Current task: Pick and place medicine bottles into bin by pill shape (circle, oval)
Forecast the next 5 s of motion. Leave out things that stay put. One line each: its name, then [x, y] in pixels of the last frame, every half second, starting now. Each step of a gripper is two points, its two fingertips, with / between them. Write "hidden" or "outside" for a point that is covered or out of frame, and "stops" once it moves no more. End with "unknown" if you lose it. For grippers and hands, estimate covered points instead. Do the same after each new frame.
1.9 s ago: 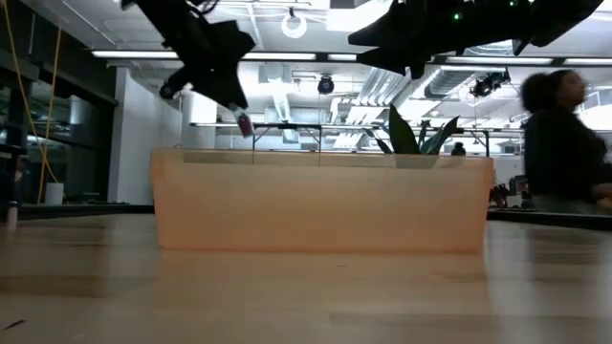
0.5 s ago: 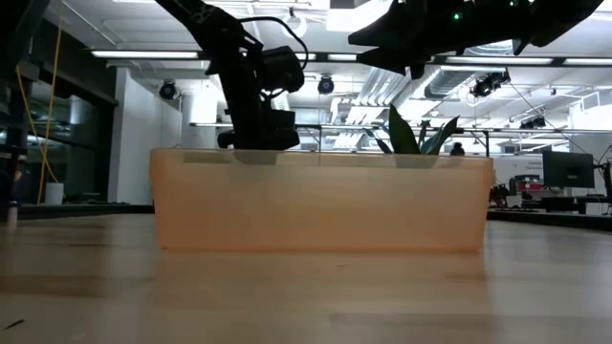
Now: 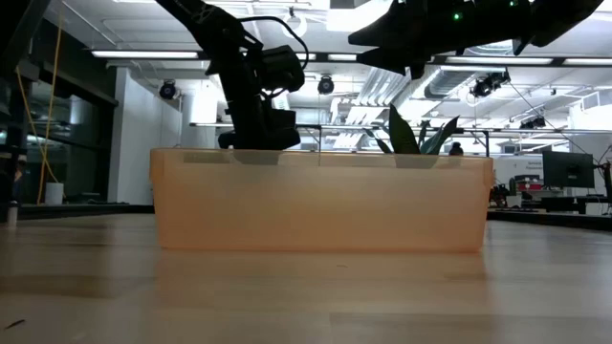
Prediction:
robot's left gripper: [260, 173]/[269, 176] [265, 116]/[277, 117] [238, 46]/[244, 35] [201, 13]/outside [201, 13]/outside [209, 32]/[203, 6] [170, 20]/outside outside outside outside outside
robot's right gripper: [349, 41]/[357, 59] [349, 41]/[357, 59] [349, 41]/[357, 59] [349, 41]/[357, 59] [349, 41]/[357, 59] [360, 69]/[366, 91] [379, 40]/[378, 70] stops

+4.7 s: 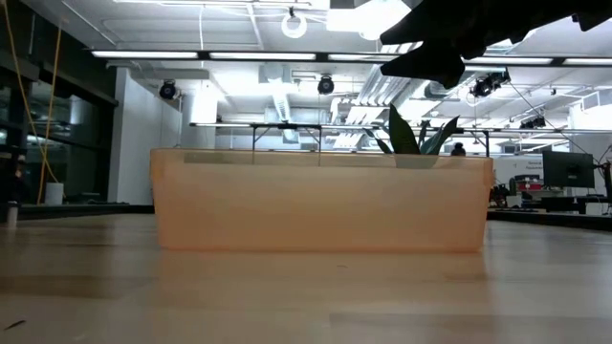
amber pill bottle: hidden hidden hidden hidden hidden hidden hidden [201, 85] [268, 110] hidden hidden
robot's left gripper: outside outside outside outside outside outside outside [176, 65]/[168, 62] [270, 92]/[275, 91] [269, 159]/[274, 163] [269, 169]/[275, 175]

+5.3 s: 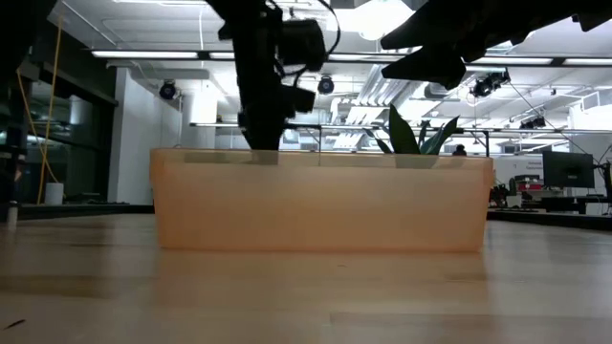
pale translucent bottle: hidden hidden hidden hidden hidden hidden hidden [455, 160] [406, 127] hidden hidden
robot's left gripper: [265, 163]/[272, 169] [281, 55]/[292, 42] [213, 42]/[211, 12] stops
robot's right gripper: [381, 47]/[383, 73] [382, 48]/[383, 75] [380, 49]/[383, 75] [430, 140]/[457, 146] [451, 177]/[482, 178] [452, 198]/[483, 195] [460, 198]/[478, 197] [460, 169]/[471, 168] [382, 74]/[387, 82] [365, 171]/[372, 170] [367, 181]/[374, 181]

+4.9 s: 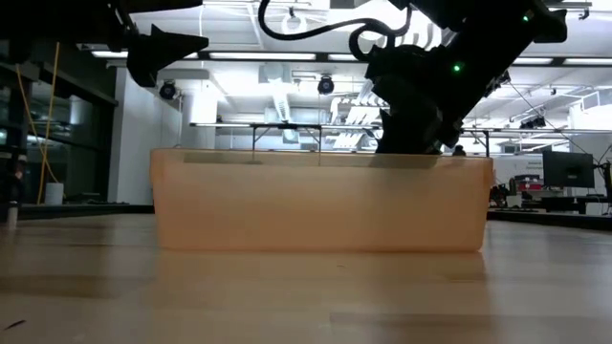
robot's right gripper: [368, 180]/[374, 180] [365, 180]/[375, 181] [367, 115]/[379, 116] [449, 72]/[464, 75] [404, 123]/[419, 119] [401, 138]/[409, 132] [432, 110]/[443, 118] [450, 165]/[468, 167] [441, 172]/[460, 174] [447, 193]/[465, 192] [443, 200]/[460, 200]

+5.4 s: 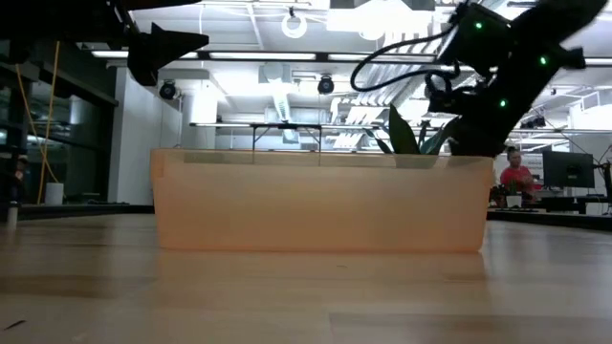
robot's right gripper: [438, 188]/[443, 183] [468, 201]/[456, 193] [467, 227]/[453, 218] [466, 228]/[457, 222] [491, 213]/[484, 210] [413, 108]/[409, 111] [382, 122]/[373, 125] [418, 204]/[405, 201] [417, 161]/[397, 158] [401, 42]/[397, 54] [402, 14]/[401, 31]

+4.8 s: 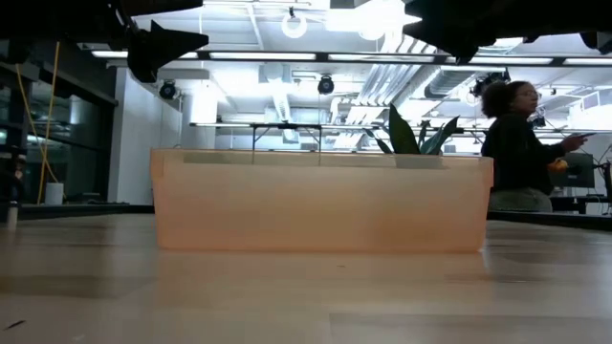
robot's left gripper: [211, 39]/[208, 10] [211, 39]/[208, 10] [207, 44]/[186, 19] [70, 93]/outside [25, 180]/outside [35, 178]/outside [13, 180]/outside [15, 181]/outside [12, 182]/outside [1, 183]/outside [80, 98]/[54, 103]
robot's right gripper: [404, 12]/[402, 29] [402, 14]/[401, 31] [402, 22]/[401, 37] [402, 22]/[401, 38] [402, 24]/[401, 40] [402, 27]/[401, 42] stops

